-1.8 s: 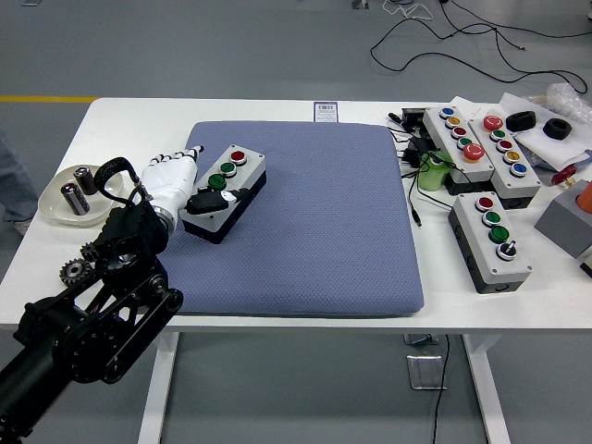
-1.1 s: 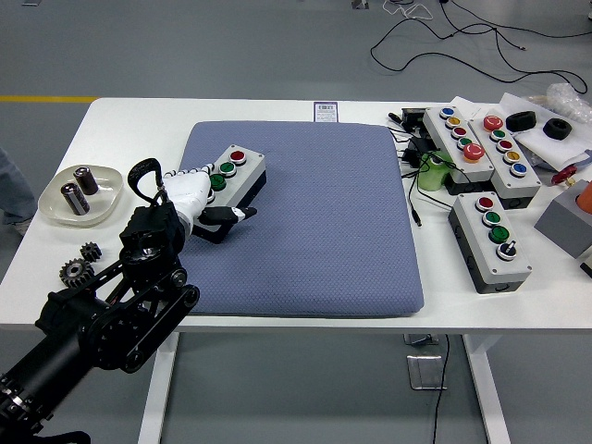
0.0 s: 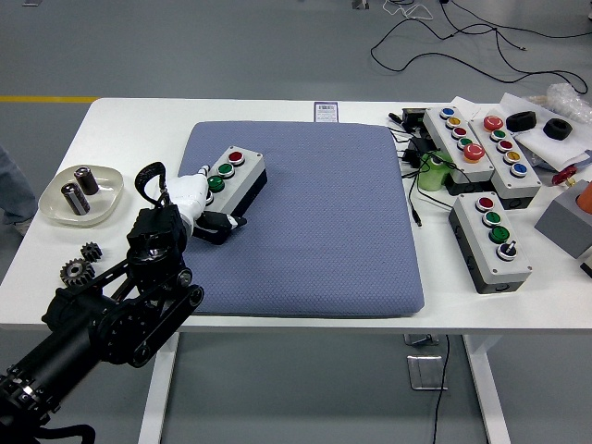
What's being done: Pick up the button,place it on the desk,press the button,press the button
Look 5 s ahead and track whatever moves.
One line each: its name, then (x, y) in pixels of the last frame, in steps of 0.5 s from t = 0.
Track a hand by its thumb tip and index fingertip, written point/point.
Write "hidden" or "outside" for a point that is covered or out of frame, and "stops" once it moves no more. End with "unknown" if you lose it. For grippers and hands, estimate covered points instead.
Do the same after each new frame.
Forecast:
grey push-button control box: (225, 194) (227, 195) (230, 195) (238, 189) (266, 197) (296, 216) (293, 234) stops
white and black robot hand: (245, 221)/(209, 168) (244, 220)/(206, 171) (240, 212)/(203, 173) (246, 203)/(213, 167) (266, 214)/(245, 170) (290, 235)/(283, 184) (286, 252)/(284, 203) (277, 253)/(287, 185) (308, 186)/(299, 128) (324, 188)/(310, 158) (319, 218)/(307, 204)

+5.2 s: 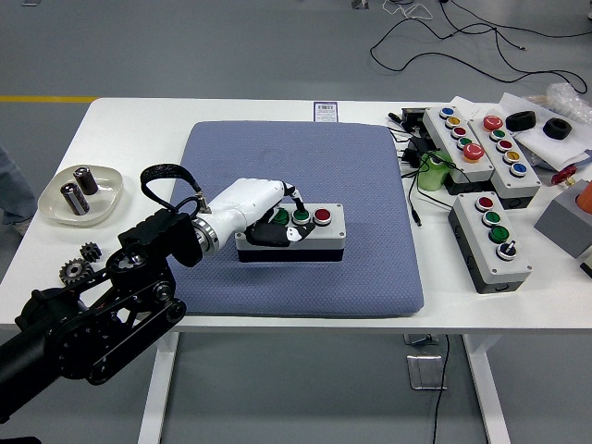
white and black robot hand: (314, 226)/(302, 212) (313, 238)/(302, 220) (325, 238)/(314, 219) (340, 233)/(329, 214) (339, 236)/(328, 217) (333, 237)/(322, 217) (313, 207)/(306, 189) (260, 148)/(250, 136) (185, 123)/(184, 117) (141, 110)/(151, 111) (141, 117)/(155, 120)

